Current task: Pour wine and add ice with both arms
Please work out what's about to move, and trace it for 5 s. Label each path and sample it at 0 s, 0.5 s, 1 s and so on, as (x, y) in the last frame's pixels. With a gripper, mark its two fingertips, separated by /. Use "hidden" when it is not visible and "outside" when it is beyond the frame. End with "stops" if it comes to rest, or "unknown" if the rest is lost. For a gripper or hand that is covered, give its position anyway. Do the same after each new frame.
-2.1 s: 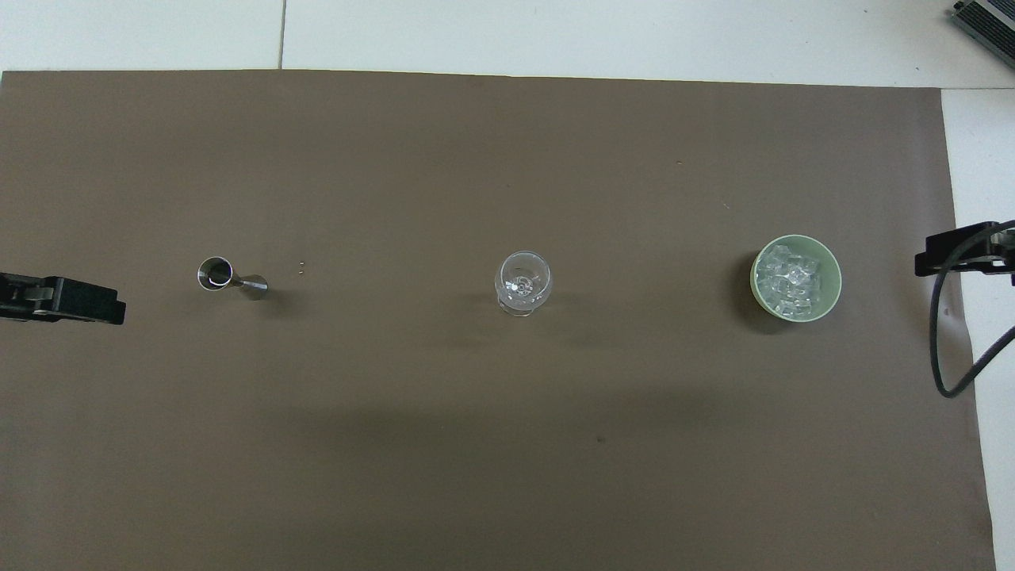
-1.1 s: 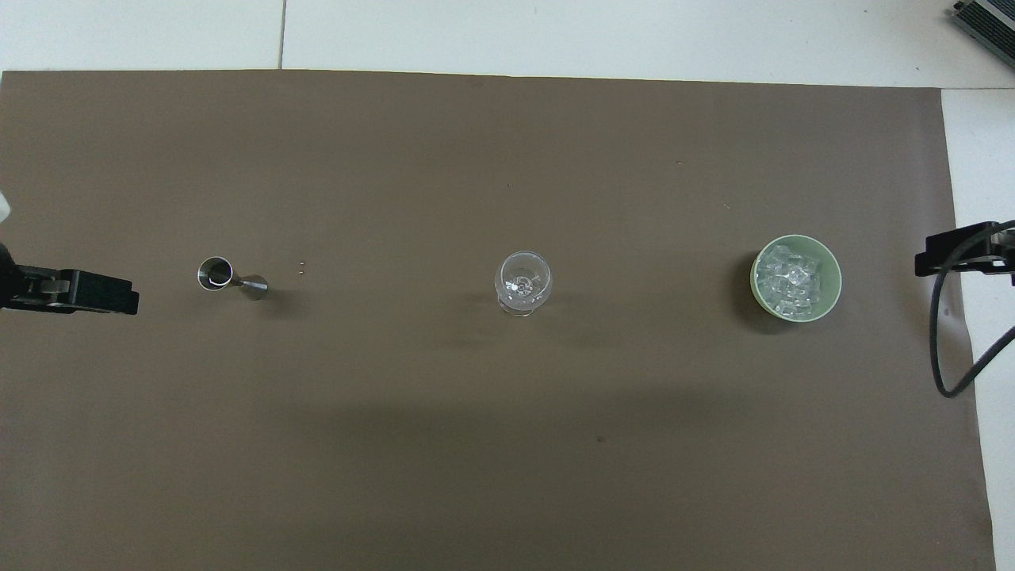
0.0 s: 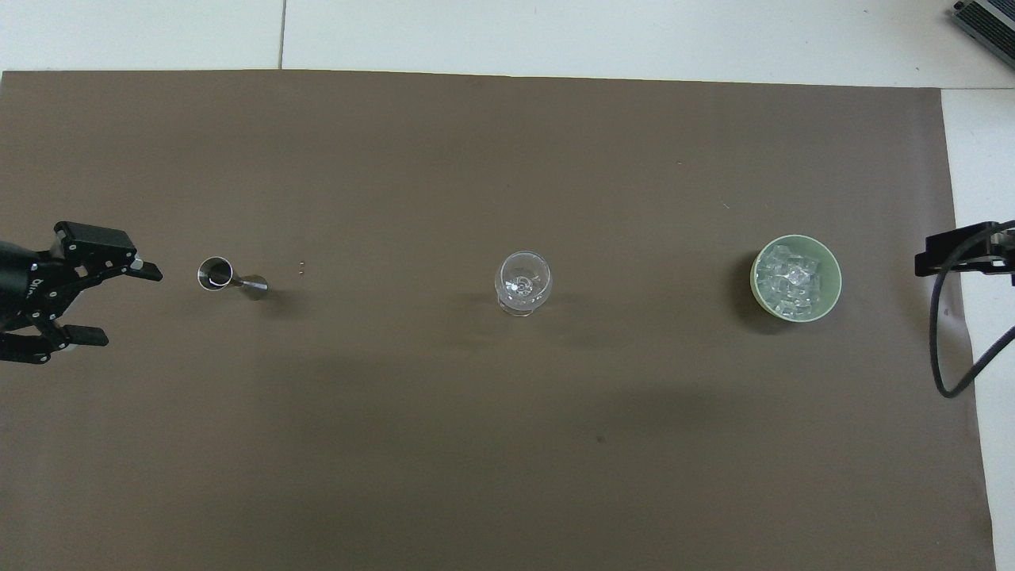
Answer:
robot's left gripper: (150, 260)/(117, 332) (143, 255)/(138, 328) (158, 264)/(164, 331) (148, 271)/(158, 333) (161, 277)/(171, 334) (187, 283)/(204, 337) (201, 278)/(226, 328) (220, 270)/(250, 318) (225, 264)/(259, 309) (225, 263)/(259, 306) (224, 258)/(258, 299)

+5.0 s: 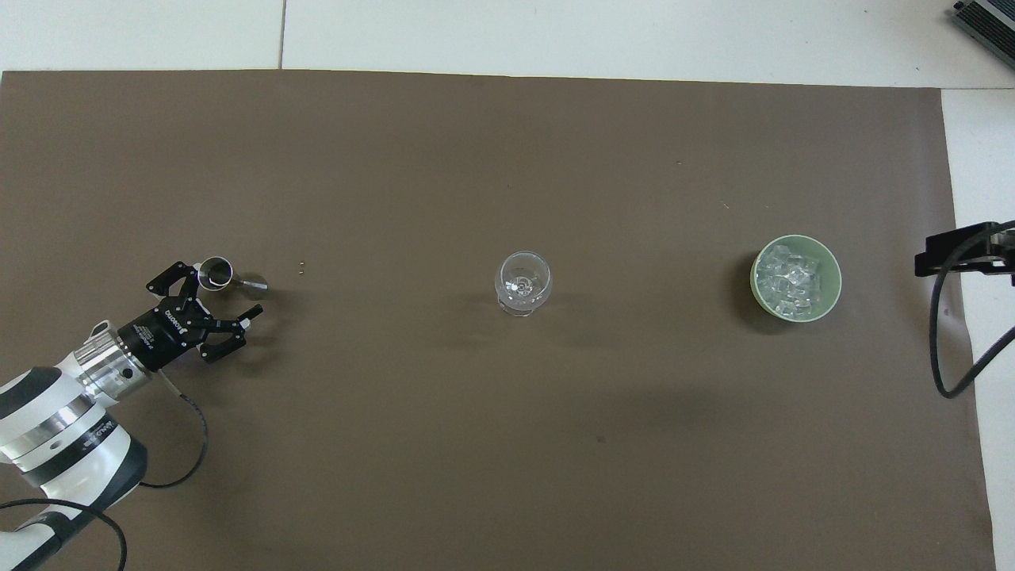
steel jigger: (230, 278) (230, 278) (231, 278) (233, 277) (234, 271) (257, 245) (323, 212) (384, 211) (480, 235) (492, 246) (494, 249)
robot's left gripper: (224, 258)/(258, 299) (228, 259)/(258, 295) (239, 267)/(251, 281) (240, 268)/(249, 278) (246, 247)/(254, 258) (286, 225)/(294, 236) (350, 199)/(358, 211) (416, 196)/(425, 209) (483, 226)/(490, 240) (487, 230)/(493, 245) (498, 235)/(504, 250)

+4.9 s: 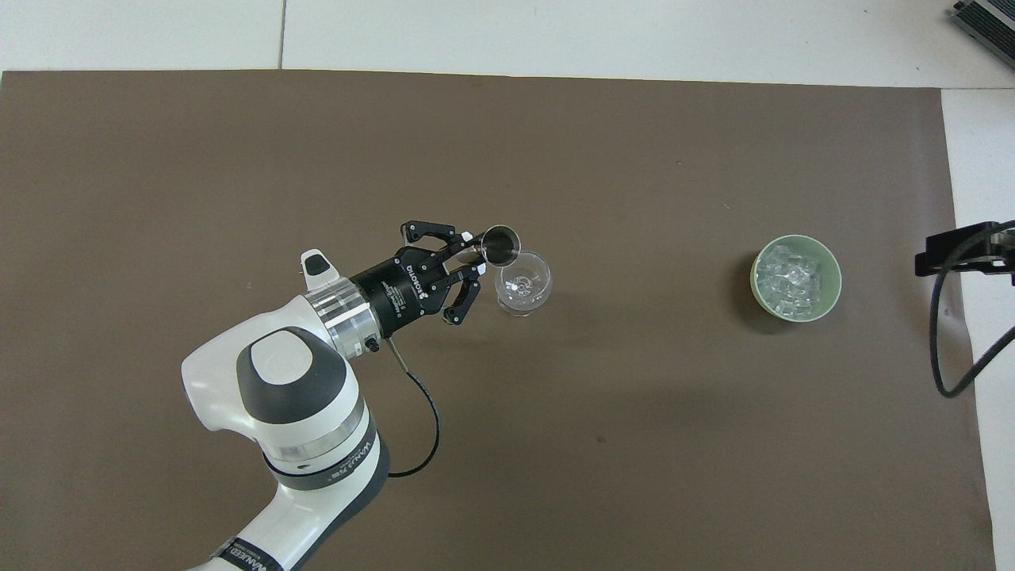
steel jigger: (492, 247) (507, 253) (506, 252) (498, 245) (492, 237) (499, 242) (500, 240) (497, 235) (490, 230) stops
robot's left gripper: (496, 233)/(502, 248) (503, 237)/(508, 251) (498, 233)/(503, 247) (493, 228)/(496, 242) (488, 218)/(491, 231) (498, 224)/(499, 237) (497, 220)/(497, 232) (495, 217)/(494, 229) (490, 213)/(487, 224) (486, 207)/(483, 218) (495, 210)/(491, 221)

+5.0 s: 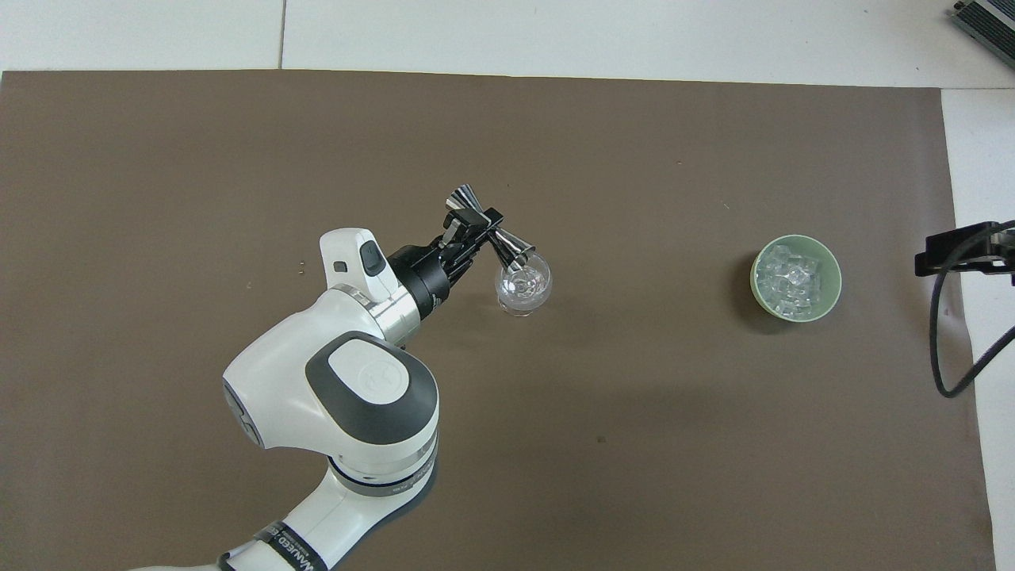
steel jigger: (492, 227) (490, 223) (489, 220) (489, 219) (489, 217) (489, 217) (487, 213) (493, 214) (488, 211) (441, 201) (391, 200)
robot's left gripper: (495, 210)/(491, 221) (495, 207)/(490, 218) (494, 206)/(489, 216) (494, 204)/(488, 213) (494, 202)/(488, 212) (494, 201)/(488, 210) (492, 196)/(487, 207) (489, 190)/(489, 204) (473, 193)/(478, 207) (426, 186)/(436, 199) (384, 193)/(395, 204)

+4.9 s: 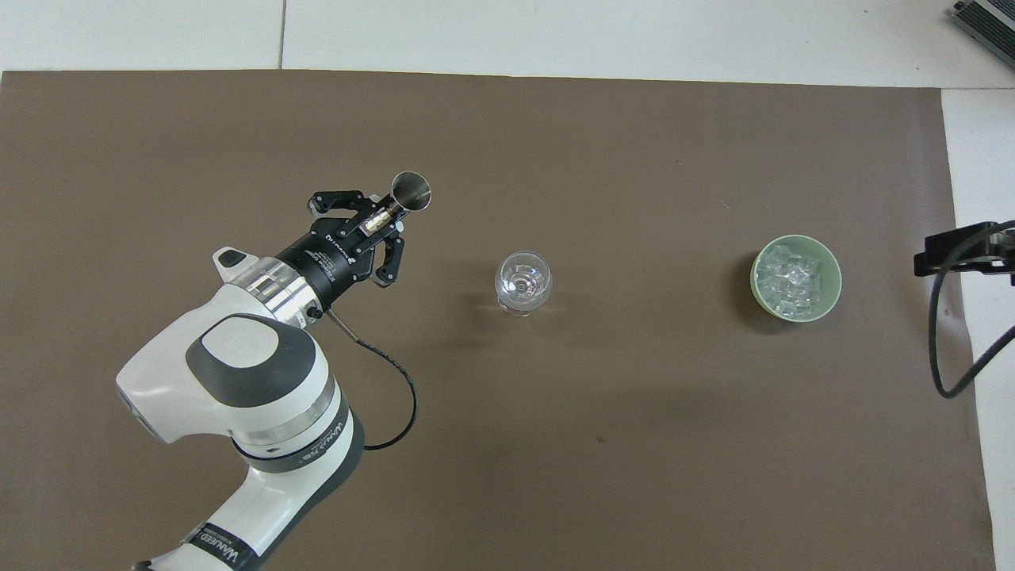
steel jigger: (400, 200) (353, 201) (285, 213) (228, 236) (226, 255) (233, 267) (240, 272) (242, 280) (248, 284) stops
robot's left gripper: (393, 192)/(404, 204) (353, 199)/(365, 209) (299, 206)/(310, 215) (236, 229)/(244, 237) (234, 247)/(242, 255) (243, 258)/(250, 267) (251, 266)/(259, 275) (246, 262)/(263, 283) (232, 258)/(263, 297) (228, 262)/(260, 304) (206, 264)/(234, 312)
robot's right gripper: outside/(924, 264) (995, 253)/(908, 245) (912, 262)/(840, 255) (865, 257)/(801, 251) (843, 255)/(784, 249) (833, 260)/(775, 254) (818, 277)/(773, 273) (805, 275)/(789, 273) (811, 271)/(795, 269) (817, 260)/(800, 259) (814, 252)/(797, 252)

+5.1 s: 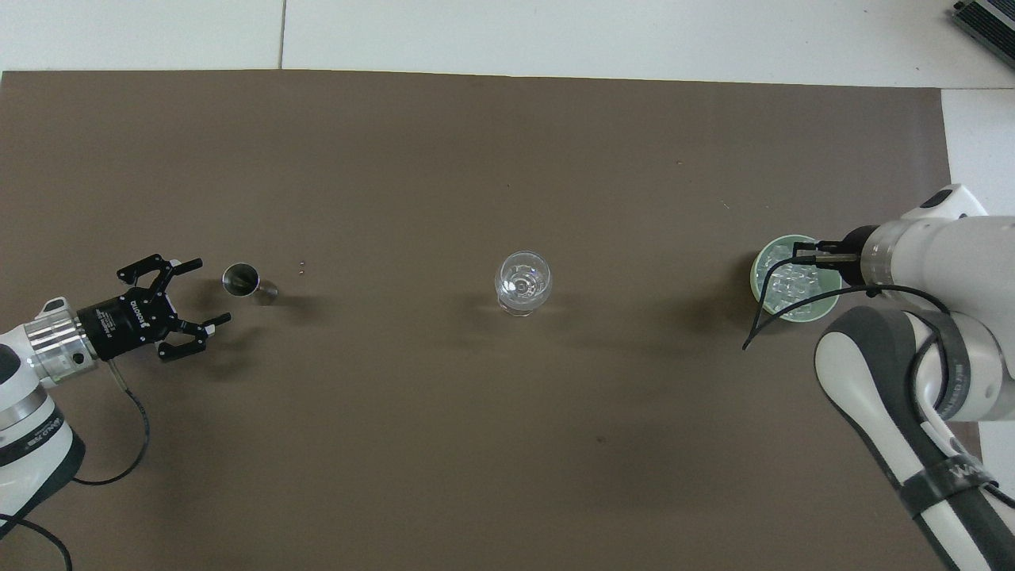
robot's left gripper: (201, 263)/(228, 312) (150, 241)/(164, 300) (128, 214)/(126, 277) (122, 207)/(92, 263) (133, 226)/(72, 262) (120, 242)/(39, 259) (98, 267)/(1, 269) (93, 269)/outside (82, 285)/outside (84, 291)/outside (91, 292)/outside
robot's right gripper: (816, 252)/(798, 251) (842, 252)/(822, 251) (827, 236)/(807, 235) (772, 211)/(754, 209) (710, 182)/(693, 175) (638, 184)/(622, 174) (569, 215)/(554, 204) (521, 229)/(506, 216) (507, 250)/(493, 237) (515, 278)/(500, 266) (529, 277)/(514, 265)

